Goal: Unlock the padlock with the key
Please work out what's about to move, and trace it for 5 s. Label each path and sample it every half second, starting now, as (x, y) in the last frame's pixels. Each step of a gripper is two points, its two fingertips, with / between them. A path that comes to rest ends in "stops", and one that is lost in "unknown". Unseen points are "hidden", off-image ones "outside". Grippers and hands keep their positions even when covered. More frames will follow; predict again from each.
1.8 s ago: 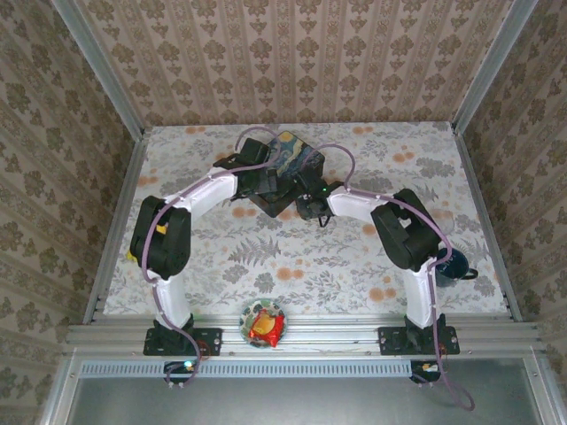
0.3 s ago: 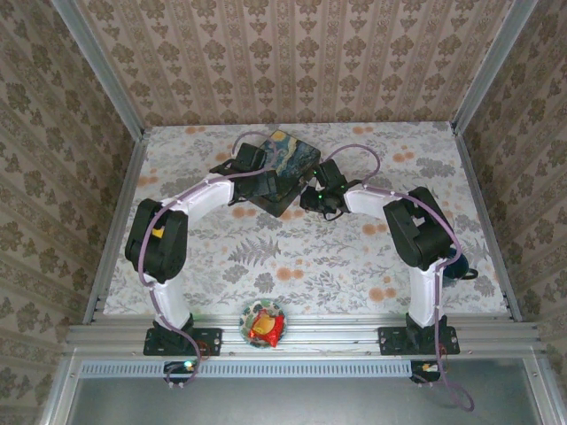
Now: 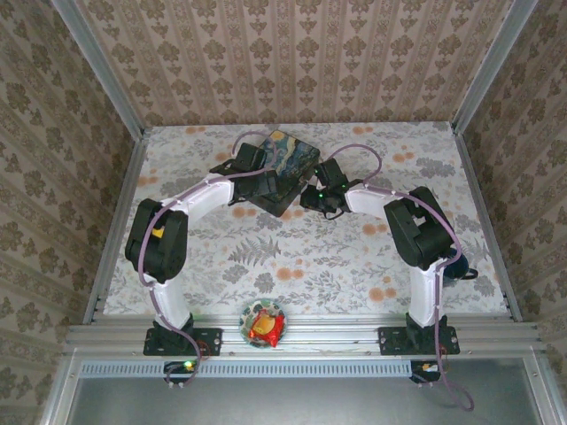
Starry Night painted box: (283, 173) (282, 171) (281, 170) (281, 170) (279, 171) (272, 177) stops
small brass padlock with key: (305, 184) (305, 179) (305, 173) (315, 166) (330, 171) hidden (348, 224) stops
robot's left gripper: (242, 191)/(270, 184) (242, 191)/(271, 184) (243, 190)/(271, 184) (243, 191)/(270, 184) (240, 192)/(266, 185) (224, 203)/(252, 194) (216, 207)/(243, 195) (217, 208)/(244, 196) (216, 206)/(241, 192) (218, 200)/(241, 184) (223, 203)/(245, 186)
robot's right gripper: (305, 201)/(312, 203) (305, 197)/(311, 199) (306, 188)/(311, 191) (313, 176)/(318, 178) (323, 185)/(328, 187) (332, 208)/(338, 209) (344, 227)/(351, 226) (347, 228)/(361, 224) (339, 197)/(356, 194) (307, 151)/(321, 150) (294, 152)/(306, 152)

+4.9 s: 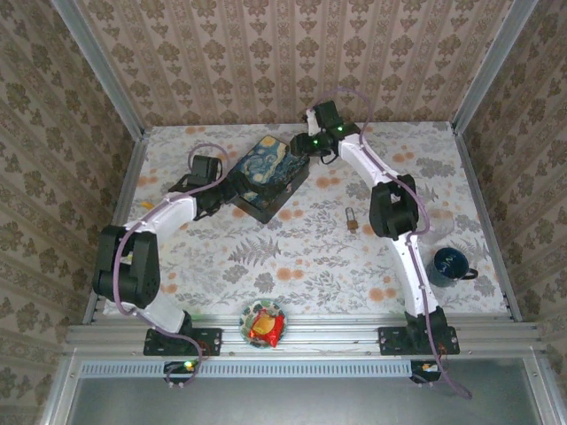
Starry Night painted box: (270, 178) (279, 181) (285, 184) stops
robot's left gripper: (221, 202)/(244, 185) (236, 193)/(251, 181) (247, 183)/(262, 173) (245, 183)/(264, 170) (190, 187)/(219, 176) (165, 208)/(197, 202) (171, 202)/(203, 202) (179, 203)/(210, 207) (173, 195)/(203, 197) stops
robot's right gripper: (294, 149)/(307, 149) (301, 161)/(310, 162) (318, 184)/(327, 186) (318, 185)/(334, 189) (355, 187)/(388, 192) (387, 199)/(422, 206) (392, 202)/(428, 208) (398, 201)/(433, 208) (401, 201)/(434, 209) (391, 199)/(423, 203) (382, 191)/(413, 193)

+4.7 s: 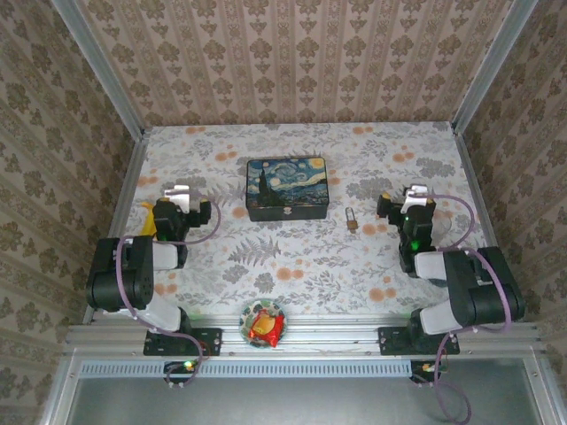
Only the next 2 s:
robot's right gripper: (388, 195)/(420, 198) (380, 192)/(410, 192) stops

